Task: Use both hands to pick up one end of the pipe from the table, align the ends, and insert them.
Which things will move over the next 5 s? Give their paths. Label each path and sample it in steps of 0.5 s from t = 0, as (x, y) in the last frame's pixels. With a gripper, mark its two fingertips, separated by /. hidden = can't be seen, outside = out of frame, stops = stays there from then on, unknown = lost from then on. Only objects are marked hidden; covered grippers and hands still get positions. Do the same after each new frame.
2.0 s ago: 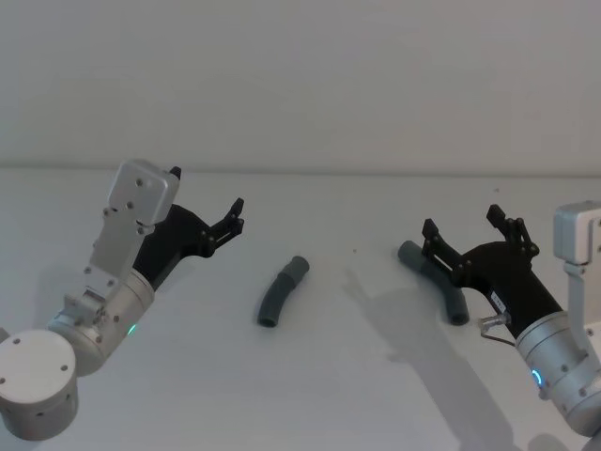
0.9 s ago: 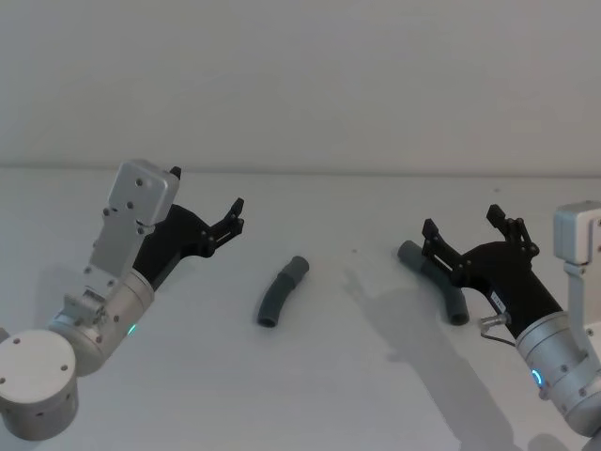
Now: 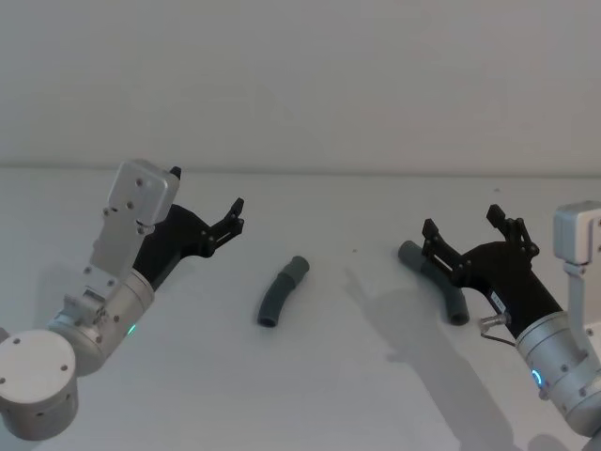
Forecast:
robot's left gripper: (180, 171)/(239, 204) (181, 171)/(240, 204) (196, 187)/(251, 220) (217, 208)/(268, 239) (250, 233)/(295, 261) (263, 246)/(306, 275) (266, 250)/(308, 284) (275, 253)/(314, 290) (277, 260)/(316, 298) (279, 265)/(317, 303) (280, 266)/(318, 304)

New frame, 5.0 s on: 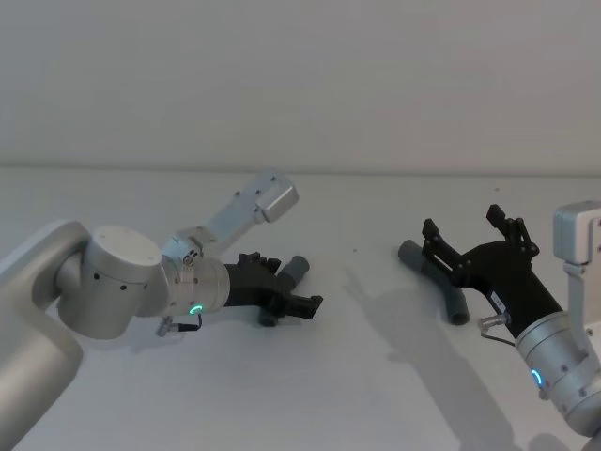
robot's left gripper: (280, 266)/(318, 304) (281, 270)/(319, 306) (281, 271)/(319, 307) (289, 278)/(312, 300) (293, 283)/(306, 295) stops
robot's right gripper: (429, 221)/(492, 205) (429, 221)/(492, 206) (429, 221)/(492, 206) (429, 221)/(492, 206) (429, 221)/(492, 206) (429, 220)/(492, 205) (428, 228)/(488, 210) (434, 245)/(489, 229) (435, 259)/(487, 245) (429, 267)/(479, 252) (420, 274)/(470, 259)

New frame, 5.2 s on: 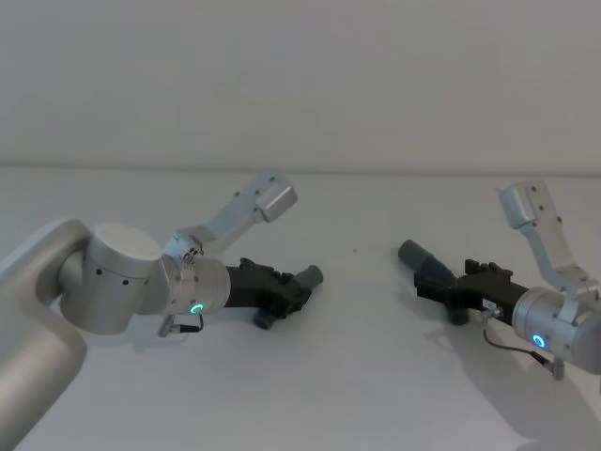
gray hose with white connector: (292, 290) (292, 290) (292, 290) (292, 290) (292, 290) (293, 285) (294, 279) (295, 272) (296, 271) (297, 269) (293, 291)
gray hose with wide socket: (439, 276) (439, 276) (439, 276) (439, 276) (439, 276) (438, 271) (437, 264) (437, 257) (438, 261) (439, 264) (441, 294)
robot's left gripper: (293, 283)/(306, 295) (293, 283)/(306, 295) (293, 283)/(306, 295) (293, 283)/(306, 295) (293, 283)/(306, 295) (293, 283)/(306, 295) (293, 283)/(306, 295) (297, 263)/(309, 278) (306, 244)/(315, 261) (302, 260)/(308, 280) (299, 284)/(302, 305)
robot's right gripper: (417, 275)/(466, 260) (414, 277)/(463, 263) (414, 280)/(463, 266) (414, 285)/(463, 270) (419, 284)/(455, 272) (431, 281)/(444, 276) (434, 280)/(442, 277) (433, 256)/(441, 253) (436, 243)/(443, 238) (438, 268)/(444, 261) (441, 299)/(444, 291)

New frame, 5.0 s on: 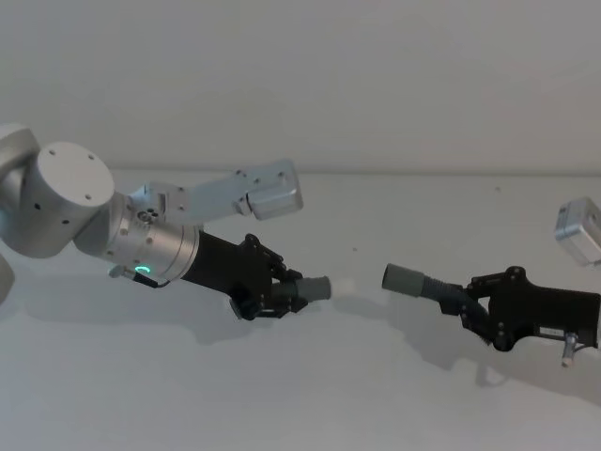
gray hose with white connector: (293, 291) (304, 299) (311, 304) (308, 310) (304, 310) (300, 310) (300, 311) (300, 311) (301, 311) (302, 308) (303, 305)
gray hose with wide socket: (441, 294) (439, 314) (439, 319) (437, 317) (433, 318) (430, 319) (429, 318) (427, 317) (426, 317) (426, 320) (426, 323)
robot's left gripper: (299, 284)/(302, 305) (311, 292)/(313, 313) (318, 298)/(318, 319) (316, 303)/(316, 324) (307, 303)/(308, 325) (306, 304)/(308, 325) (309, 303)/(311, 324) (310, 305)/(311, 327) (308, 305)/(309, 326) (304, 304)/(305, 325) (307, 298)/(308, 319)
robot's right gripper: (441, 299)/(444, 291) (440, 320)/(442, 311) (440, 327)/(441, 317) (439, 324)/(440, 314) (435, 324)/(437, 314) (431, 326)/(432, 316) (429, 325)/(430, 315) (427, 324)/(429, 314) (425, 322)/(426, 313) (422, 325)/(424, 316) (423, 331)/(425, 322)

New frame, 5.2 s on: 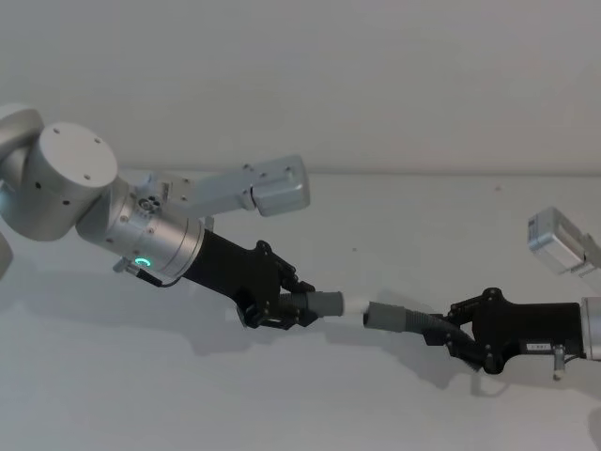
gray hose with wide socket: (425, 324) (429, 319) (428, 316) (426, 315) (424, 315) (422, 315) (422, 314) (421, 311) (424, 309) stops
robot's left gripper: (311, 298)/(312, 319) (320, 302)/(321, 324) (320, 302)/(320, 323) (316, 297)/(317, 318) (313, 292)/(314, 313) (309, 291)/(310, 311) (307, 289)/(309, 309) stops
robot's right gripper: (424, 331)/(425, 321) (426, 324)/(427, 316) (425, 320)/(426, 312) (422, 317)/(424, 309) (420, 317)/(422, 309) (420, 319)/(422, 311) (419, 319)/(421, 311) (418, 316)/(420, 308) stops

